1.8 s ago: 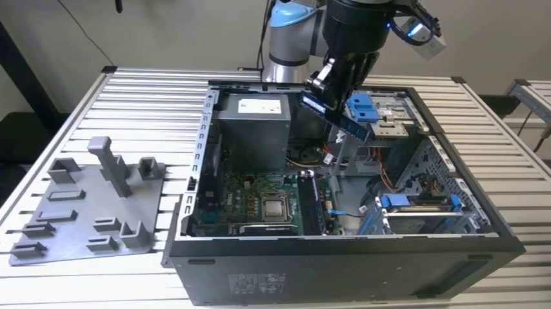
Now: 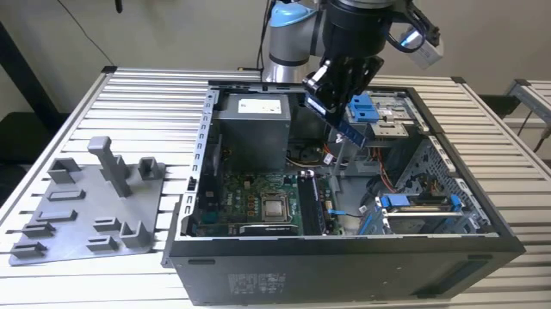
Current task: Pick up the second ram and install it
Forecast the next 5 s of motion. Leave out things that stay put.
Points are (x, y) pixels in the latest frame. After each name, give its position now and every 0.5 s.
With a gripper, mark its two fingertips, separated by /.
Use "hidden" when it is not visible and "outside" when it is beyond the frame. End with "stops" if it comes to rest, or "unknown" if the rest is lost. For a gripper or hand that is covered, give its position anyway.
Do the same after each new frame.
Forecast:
black RAM stick: (334, 119) (334, 121) (333, 122) (333, 123) (333, 125) (332, 127) (332, 129) (332, 131) (331, 133) stops
gripper: (335, 118)/(333, 119) (334, 119)/(332, 120) (334, 121)/(332, 122) (334, 123)/(332, 124) (335, 124)/(332, 125) (334, 126)/(332, 126) (334, 127)/(331, 128) (333, 130)/(331, 130) (333, 132)/(330, 132) stops

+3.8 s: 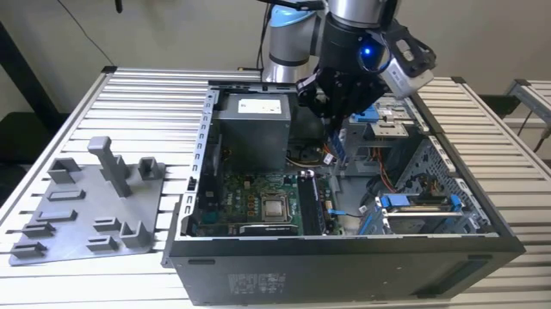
black RAM stick: (331, 132) (331, 134) (331, 136) (330, 138) (330, 140) (330, 142) (330, 144) (329, 148) (327, 153) (326, 157) (324, 160)
gripper: (333, 131)/(331, 132) (333, 133)/(330, 133) (332, 135)/(329, 135) (332, 138)/(329, 138) (331, 141)/(328, 141) (331, 141)/(328, 141) (331, 143)/(328, 143) (330, 146)/(327, 146) (328, 150)/(326, 150) (327, 154)/(324, 154) (325, 158)/(322, 158)

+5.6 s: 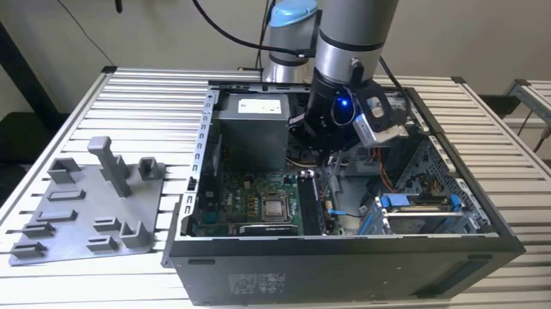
black RAM stick: (322, 165) (321, 169) (320, 173) (318, 178) (316, 184) (314, 189) (312, 193) (311, 195) (310, 197) stops
gripper: (323, 163)/(321, 163) (322, 167)/(320, 167) (320, 172)/(317, 172) (318, 178)/(315, 178) (316, 184)/(314, 184) (315, 189)/(312, 189) (312, 194)/(310, 194) (312, 195)/(310, 195) (310, 197)/(307, 197) stops

